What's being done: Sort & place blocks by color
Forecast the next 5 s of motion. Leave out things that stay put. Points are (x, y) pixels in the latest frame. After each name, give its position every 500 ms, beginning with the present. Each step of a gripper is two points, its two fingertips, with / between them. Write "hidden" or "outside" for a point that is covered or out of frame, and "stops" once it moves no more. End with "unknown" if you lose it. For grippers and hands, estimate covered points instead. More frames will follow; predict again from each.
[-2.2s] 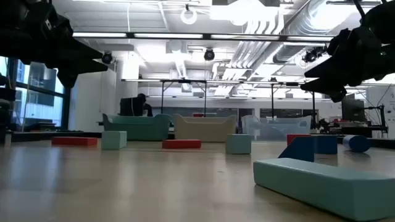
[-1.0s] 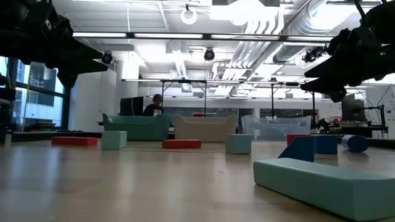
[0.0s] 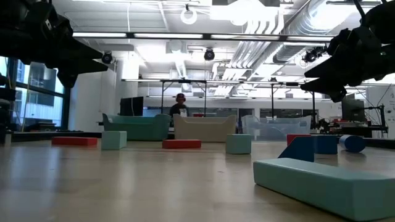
robot's left gripper: (104, 64)/(103, 58) (105, 64)/(103, 58) (105, 65)/(104, 59) (105, 65)/(104, 58) (106, 56)/(106, 48) (107, 25)/(105, 15) (114, 31)/(115, 24) (122, 33)/(123, 29) (130, 50)/(133, 45) (127, 72)/(135, 65) (121, 98)/(132, 93)

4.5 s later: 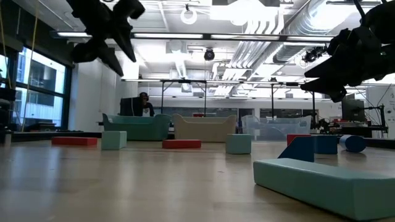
mint green rectangular block: (114, 140) (114, 140) (114, 140) (112, 140) (110, 139) (128, 121) (145, 95) (160, 65) (147, 72) (145, 87) (143, 102)
robot's left gripper: (127, 72)/(135, 65) (121, 98)/(132, 93) (112, 122)/(124, 119) (111, 139)/(123, 137) (111, 145)/(117, 145) (123, 134)/(124, 134) (162, 84)/(162, 84) (162, 67)/(162, 67) (147, 75)/(148, 75) (139, 94)/(140, 94) (145, 102)/(146, 101)

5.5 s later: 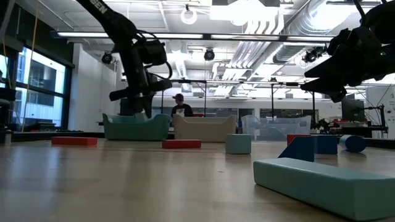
robot's left gripper: (147, 118)/(148, 118) (149, 120)/(150, 120) (149, 119)/(154, 119) (151, 116)/(156, 115) (167, 86)/(171, 82) (170, 35)/(172, 30) (160, 8)/(162, 1) (157, 1)/outside stops
robot's right gripper: (305, 78)/(301, 89) (305, 78)/(301, 89) (305, 78)/(301, 89) (305, 78)/(301, 89) (305, 78)/(301, 89) (302, 68)/(299, 82) (303, 16)/(296, 35) outside (296, 12)/(298, 25) (305, 63)/(309, 70) (310, 98)/(314, 102)

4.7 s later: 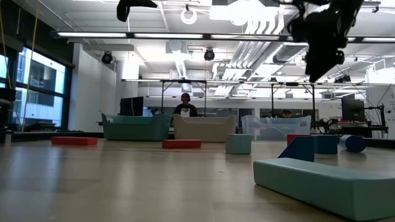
red rectangular block: (299, 141) (299, 141) (299, 141) (299, 141) (288, 128) (274, 113) (259, 95) (260, 84) (266, 96) (274, 113) (271, 119)
robot's right gripper: (307, 77)/(311, 84) (311, 109)/(316, 111) (308, 123)/(312, 124) (308, 133)/(311, 132) (310, 145)/(312, 143) (303, 136)/(306, 136) (260, 95)/(263, 96) (259, 82)/(264, 81) (265, 98)/(270, 98) (273, 116)/(278, 116) (271, 121)/(276, 122)

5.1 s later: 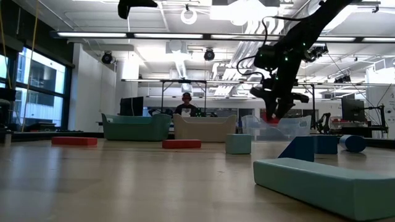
red rectangular block: (270, 119) (268, 121) (270, 130) (271, 133) stops
robot's left gripper: (157, 1)/outside (157, 1)/outside (157, 1)/outside (157, 1)/outside (156, 2)/outside (157, 1)/outside outside outside (195, 21)/(197, 12) (212, 57)/(215, 50) (223, 93)/(229, 86)
robot's right gripper: (268, 120)/(274, 120) (267, 123)/(272, 123) (268, 130)/(274, 130) (270, 133)/(276, 134) (268, 131)/(276, 131) (259, 104)/(267, 105) (248, 72)/(256, 74) (238, 33)/(246, 38) (237, 8)/(243, 13) (240, 10)/(246, 15) (242, 13)/(248, 17)

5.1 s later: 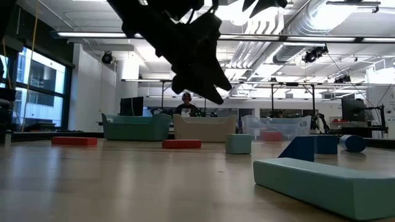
mint green cube: (238, 144) (238, 144) (238, 144) (238, 144) (238, 144) (243, 144) (242, 130) (241, 115) (239, 101) (208, 98) (177, 95)
robot's left gripper: (223, 99)/(230, 93) (223, 110)/(230, 106) (225, 127)/(233, 123) (228, 141)/(236, 139) (232, 142)/(239, 141) (239, 142)/(243, 142) (242, 141)/(242, 141) (242, 139)/(242, 139) (236, 94)/(236, 94) (204, 63)/(204, 63) (169, 77)/(169, 77)

